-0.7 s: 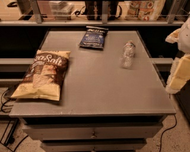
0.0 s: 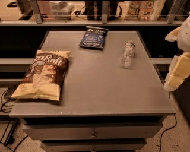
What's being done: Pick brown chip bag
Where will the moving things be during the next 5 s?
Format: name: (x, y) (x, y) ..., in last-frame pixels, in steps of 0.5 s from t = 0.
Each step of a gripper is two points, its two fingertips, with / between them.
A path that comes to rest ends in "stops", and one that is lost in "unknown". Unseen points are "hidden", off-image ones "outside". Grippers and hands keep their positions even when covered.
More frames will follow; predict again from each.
robot gripper: (168, 89)/(166, 39) (146, 86)/(145, 39) (130, 84)/(129, 39) (116, 83)/(116, 39) (96, 81)/(96, 37) (74, 80)/(73, 38) (57, 83)/(56, 44) (53, 88)/(57, 49) (48, 93)/(57, 54) (42, 100)/(57, 63) (37, 101)/(54, 69)

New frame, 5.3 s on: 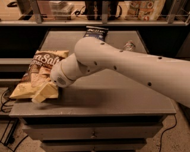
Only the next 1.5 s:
brown chip bag: (42, 75) (42, 75) (49, 69) (55, 65)
robot gripper: (35, 101)/(53, 71) (39, 91)/(47, 78) (47, 80)/(51, 72) (53, 71)/(56, 64)

